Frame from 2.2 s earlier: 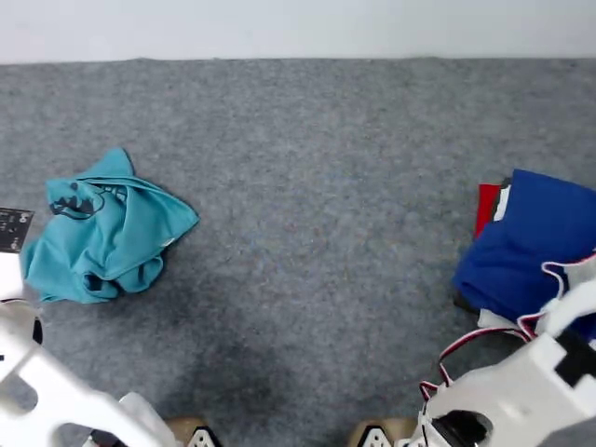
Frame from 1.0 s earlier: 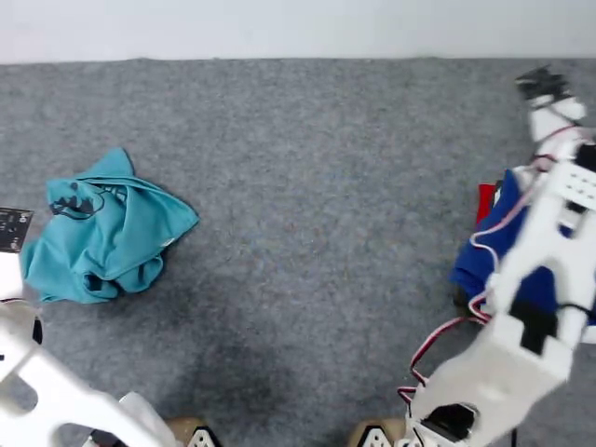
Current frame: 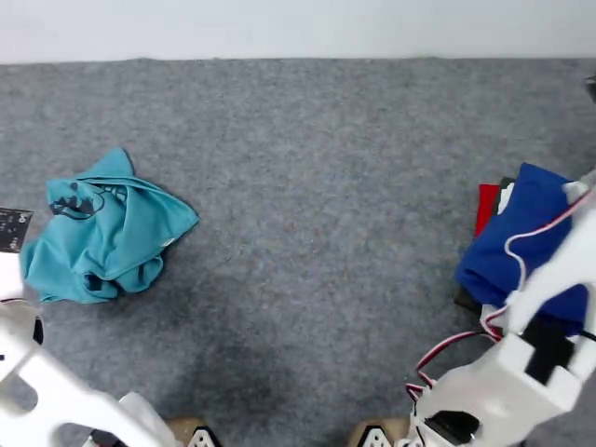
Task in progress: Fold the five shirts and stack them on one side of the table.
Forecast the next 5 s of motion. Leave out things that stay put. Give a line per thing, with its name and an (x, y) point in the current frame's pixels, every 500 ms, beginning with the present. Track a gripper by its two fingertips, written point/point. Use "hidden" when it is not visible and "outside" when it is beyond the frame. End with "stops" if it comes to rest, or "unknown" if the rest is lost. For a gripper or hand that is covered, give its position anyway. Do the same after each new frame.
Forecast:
teal printed T-shirt: (105, 233) (105, 233) (105, 233) (105, 233) (105, 233) (105, 233) (105, 233) (108, 232) (145, 215) (242, 197) (275, 200)
left gripper: (42, 340)/(23, 335) (95, 296)/(73, 289) (114, 261)/(91, 254) (41, 271)/(26, 268) (6, 279)/(0, 278) (9, 289)/(0, 288) (14, 293)/(0, 293) (17, 291)/(0, 291) (54, 274)/(31, 271) (128, 258)/(101, 248) (204, 258)/(175, 241)
right gripper: (570, 216)/(583, 214) (519, 226)/(536, 221) (437, 232)/(458, 223) (318, 230)/(340, 217) (228, 229)/(251, 212) (186, 241)/(208, 222) (178, 244)/(190, 232) (199, 227)/(205, 220) (261, 177)/(268, 172) (363, 128)/(370, 124) (390, 140)/(397, 136)

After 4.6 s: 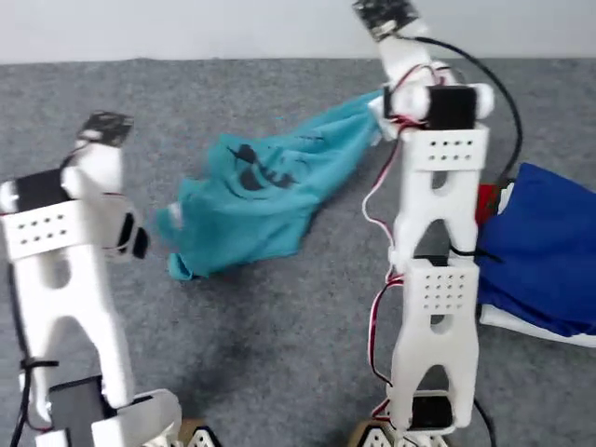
teal printed T-shirt: (264, 194) (277, 201) (278, 200) (277, 199) (276, 199) (274, 199) (263, 187) stops
left gripper: (143, 255)/(116, 244) (219, 259)/(190, 240) (202, 226)/(187, 216) (171, 179)/(152, 172) (182, 188)/(163, 180) (211, 231)/(204, 226) (182, 180)/(175, 175) (187, 184)/(176, 177) (210, 224)/(195, 211) (218, 243)/(202, 228) (201, 232)/(189, 221)
right gripper: (385, 119)/(392, 115) (391, 145)/(399, 142) (421, 154)/(429, 151) (435, 156)/(442, 152) (434, 158)/(441, 154) (432, 161)/(440, 157) (427, 161)/(435, 157) (426, 164)/(434, 160) (425, 169)/(432, 165) (425, 168)/(433, 165) (430, 161)/(437, 157)

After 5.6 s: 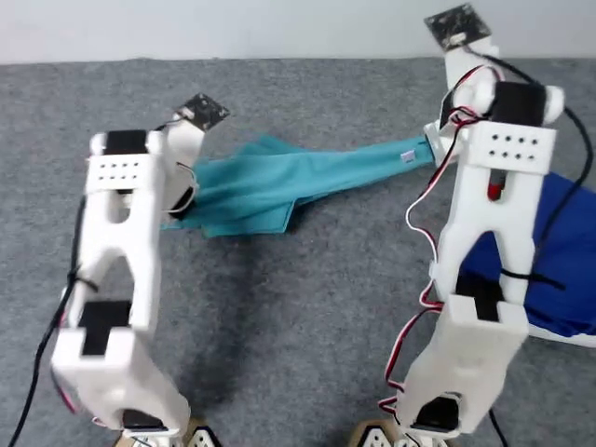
teal printed T-shirt: (266, 186) (266, 192) (265, 197) (263, 200) (261, 200) (261, 200) (261, 199) (261, 199) (264, 207) (268, 215) (268, 215)
left gripper: (181, 218)/(173, 213) (178, 205)/(164, 197) (175, 192)/(155, 181) (184, 216)/(160, 200) (213, 278)/(187, 257) (238, 271)/(213, 252) (241, 259)/(223, 246) (244, 247)/(233, 240) (264, 272)/(246, 258) (263, 306)/(238, 283) (253, 319)/(228, 293)
right gripper: (435, 152)/(442, 148) (425, 161)/(433, 158) (416, 171)/(423, 167) (410, 178)/(417, 174) (410, 179)/(417, 175) (411, 180)/(418, 176) (411, 180)/(418, 176) (411, 180)/(418, 176) (414, 180)/(422, 176) (419, 181)/(426, 177) (419, 183)/(426, 179)

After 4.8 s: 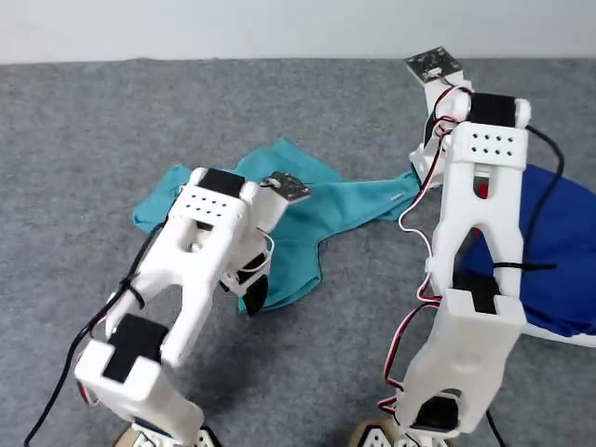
teal printed T-shirt: (268, 215) (268, 215) (268, 214) (291, 198) (251, 179) (247, 242) (243, 265) (246, 264) (253, 247) (258, 236) (258, 254)
left gripper: (251, 316)/(225, 289) (256, 323)/(233, 299) (255, 304)/(246, 299) (233, 244)/(224, 238) (15, 110)/(6, 112) outside (6, 197)/(0, 197) (26, 170)/(20, 171) (60, 125)/(53, 126) (92, 106)/(84, 107) (115, 189)/(107, 188)
right gripper: (419, 183)/(426, 179) (419, 183)/(426, 179) (415, 187)/(423, 183) (435, 164)/(442, 160) (469, 140)/(480, 138) (524, 175)/(553, 169) (480, 191)/(497, 188) (440, 176)/(452, 174) (405, 139)/(415, 137) (378, 120)/(386, 118) (385, 172)/(393, 170)

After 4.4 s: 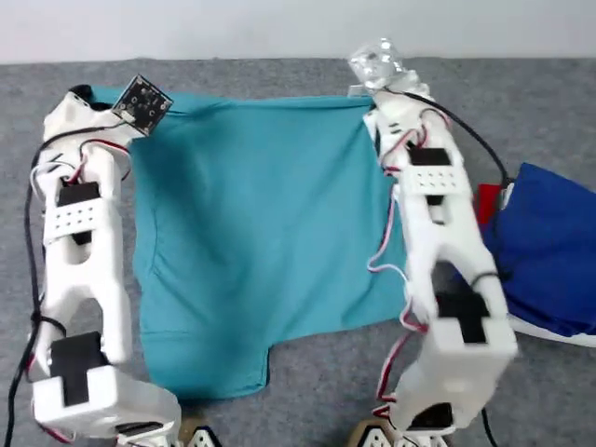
teal printed T-shirt: (258, 233) (258, 251) (257, 269) (257, 287) stops
left gripper: (88, 89)/(79, 90) (111, 173)/(102, 172) (133, 256)/(126, 254) (156, 339)/(149, 335) (156, 345)/(149, 341) (149, 339)/(130, 326) (141, 309)/(117, 296) (134, 280)/(104, 267) (140, 265)/(110, 254) (157, 259)/(130, 251) (169, 249)/(145, 245)
right gripper: (376, 110)/(385, 108) (384, 162)/(392, 160) (391, 214)/(399, 212) (399, 265)/(406, 264) (407, 294)/(414, 291) (413, 294)/(428, 288) (398, 270)/(417, 263) (382, 246)/(405, 239) (374, 234)/(397, 227) (371, 230)/(392, 224) (372, 225)/(389, 220)

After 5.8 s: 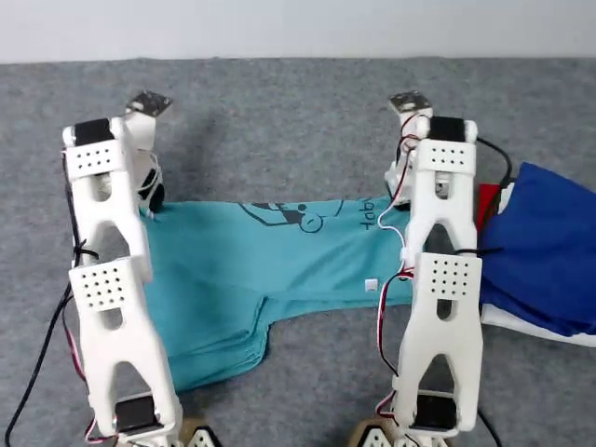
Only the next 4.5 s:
left gripper: (155, 210)/(147, 209) (160, 207)/(136, 199) (101, 215)/(73, 210) (21, 271)/(0, 272) (18, 274)/(0, 275) (16, 276)/(0, 278) stops
right gripper: (398, 207)/(406, 205) (397, 190)/(418, 190) (356, 231)/(378, 226) (242, 328)/(256, 315) (223, 341)/(236, 324) (205, 354)/(217, 333) (205, 358)/(214, 340) (208, 367)/(217, 349) (195, 364)/(203, 344) (179, 352)/(186, 332)

